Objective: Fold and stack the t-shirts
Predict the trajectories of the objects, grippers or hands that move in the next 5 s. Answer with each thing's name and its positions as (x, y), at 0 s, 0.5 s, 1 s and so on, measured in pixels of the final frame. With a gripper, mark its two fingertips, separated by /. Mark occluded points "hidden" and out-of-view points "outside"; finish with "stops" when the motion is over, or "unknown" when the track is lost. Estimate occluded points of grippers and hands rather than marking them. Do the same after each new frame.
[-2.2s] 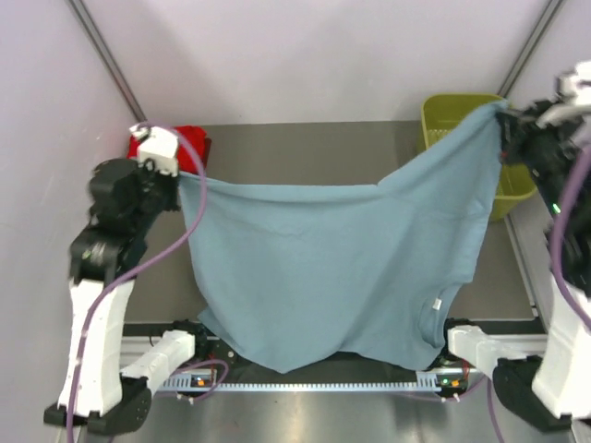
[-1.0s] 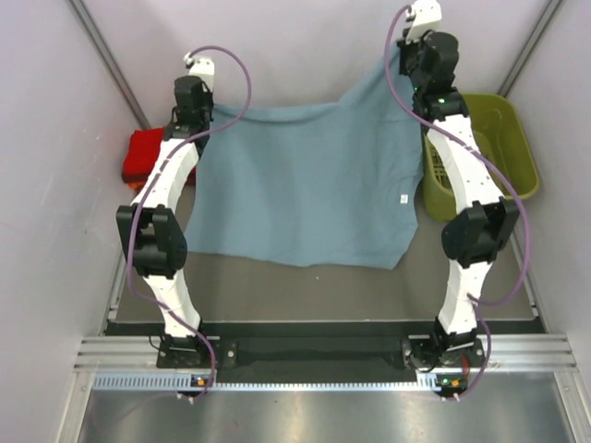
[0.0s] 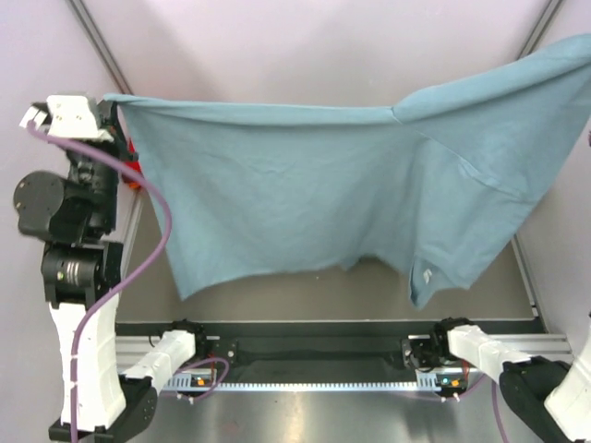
blue t-shirt: (356, 175) (338, 210) (328, 200) (318, 190) (323, 167) (372, 187) (348, 243) (330, 236) (329, 243) (323, 227) (317, 219)
robot's left gripper: (113, 96)/(113, 96) (181, 118)/(181, 118) (194, 117)/(194, 117) (205, 142)/(205, 142) (182, 118)/(182, 118) (96, 121)/(96, 121) (75, 110)/(75, 110) (185, 140)/(185, 140) (208, 160)/(208, 160) (205, 143)/(205, 143) (203, 135)/(203, 135)
robot's right gripper: outside (451, 35)/(451, 35) (414, 42)/(414, 42) (405, 120)/(405, 120) (449, 58)/(449, 58) outside outside (476, 64)/(476, 64) (398, 119)/(398, 119) (400, 86)/(400, 86) (400, 89)/(400, 89)

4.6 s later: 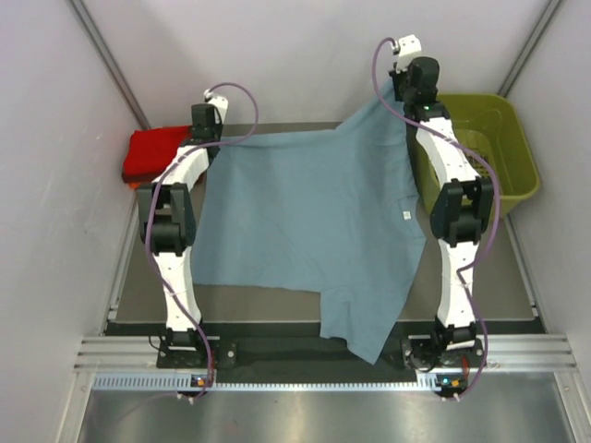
blue t-shirt: (319, 216) (316, 220) (314, 225) (313, 234) (313, 239) stops
robot's left gripper: (205, 139)/(205, 139) (203, 135)/(203, 135) (201, 153)/(201, 153) (200, 165)/(200, 165) (202, 189)/(202, 189) (206, 207)/(206, 207) (194, 205)/(199, 205) (206, 180)/(216, 179) (220, 197)/(229, 196) (220, 202)/(229, 201) (219, 204)/(228, 202)
robot's right gripper: (400, 81)/(400, 81) (399, 94)/(399, 94) (413, 113)/(413, 113) (410, 158)/(410, 158) (411, 174)/(411, 174) (405, 198)/(405, 198) (397, 199)/(406, 195) (374, 190)/(386, 184) (370, 192)/(381, 187) (370, 199)/(378, 195) (368, 204)/(374, 201)

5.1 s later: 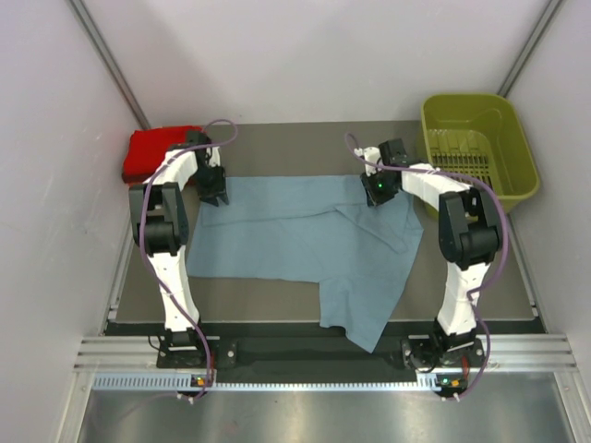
robot's right gripper: (369, 205)/(372, 203) (364, 205)/(365, 205) (336, 233)/(342, 228) (360, 207)/(366, 205) (356, 212)/(362, 209) (349, 237)/(353, 234) (366, 243)/(371, 240) (358, 221)/(363, 218) (370, 246)/(375, 243) (385, 236)/(392, 234) (376, 220)/(393, 217)

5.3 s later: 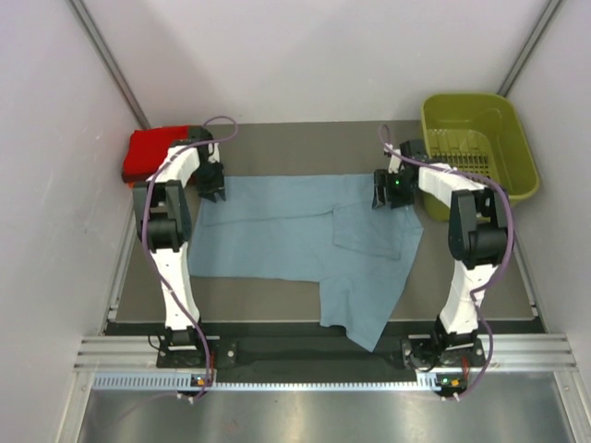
blue t-shirt: (313, 239) (315, 232) (317, 227) (318, 222) stops
robot's left gripper: (216, 201)/(225, 200) (216, 192)/(225, 190) (217, 183)/(227, 182) (220, 177)/(230, 177) (213, 173)/(232, 172) (191, 183)/(214, 181) (181, 199)/(204, 195) (176, 198)/(199, 193) (172, 193)/(195, 188) (172, 194)/(194, 189) (166, 202)/(188, 195)
robot's right gripper: (375, 207)/(392, 207) (370, 190)/(388, 190) (368, 181)/(386, 181) (369, 180)/(387, 180) (367, 176)/(391, 175) (368, 212)/(386, 191) (381, 290)/(385, 265) (387, 311)/(382, 289) (384, 322)/(377, 301) (387, 325)/(380, 306) (381, 311)/(379, 306)

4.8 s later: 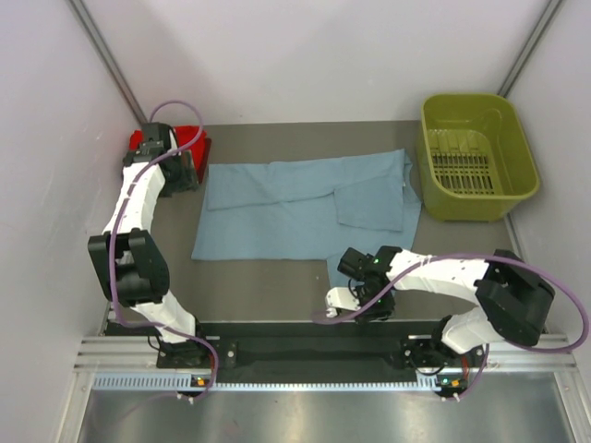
blue t-shirt: (318, 220) (318, 220) (316, 216) (316, 213) (316, 212) (315, 212) (315, 210) (314, 203) (313, 196) stops
robot's left gripper: (172, 195)/(194, 190) (167, 225)/(187, 216) (180, 264)/(198, 252) (183, 270)/(196, 260) (190, 262)/(198, 255) (197, 255)/(197, 255) (197, 248)/(197, 248) (197, 220)/(197, 220) (199, 201)/(199, 201) (204, 197)/(204, 197) (204, 197)/(204, 197)
robot's right gripper: (383, 318)/(380, 306) (379, 306)/(379, 306) (365, 262)/(365, 262) (374, 258)/(374, 258) (380, 250)/(380, 250) (383, 246)/(383, 246) (384, 239)/(384, 239) (392, 198)/(392, 198) (390, 163)/(390, 163) (381, 159)/(381, 159) (383, 161)/(383, 161)

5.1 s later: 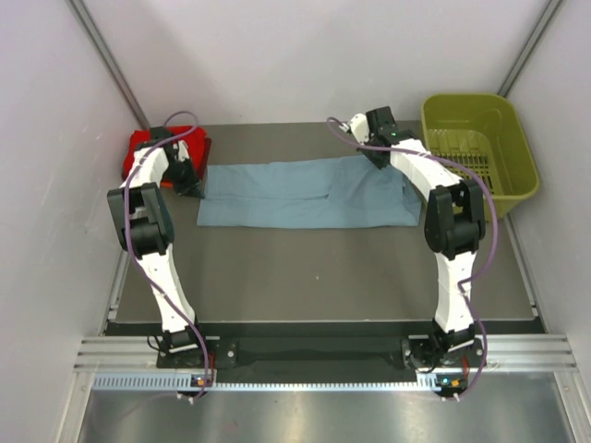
blue t-shirt: (312, 192) (312, 191) (312, 190) (312, 190) (312, 190) (312, 190) (312, 193) (312, 198) (314, 202) (319, 203) (319, 203)
robot's left gripper: (204, 197)/(204, 197) (203, 193)/(203, 193) (192, 196)/(208, 188) (192, 204)/(210, 195) (194, 221)/(206, 215) (204, 222)/(204, 222) (210, 234)/(210, 234) (216, 252)/(216, 252) (229, 276)/(229, 276) (236, 277)/(236, 277) (238, 276)/(238, 276)
robot's right gripper: (383, 161)/(383, 161) (386, 151)/(386, 151) (384, 155)/(394, 146) (364, 167)/(391, 155) (353, 207)/(377, 205) (356, 200)/(380, 199) (355, 197)/(379, 196) (351, 182)/(374, 180) (347, 164)/(370, 163) (347, 158)/(371, 158) (368, 170)/(395, 174)

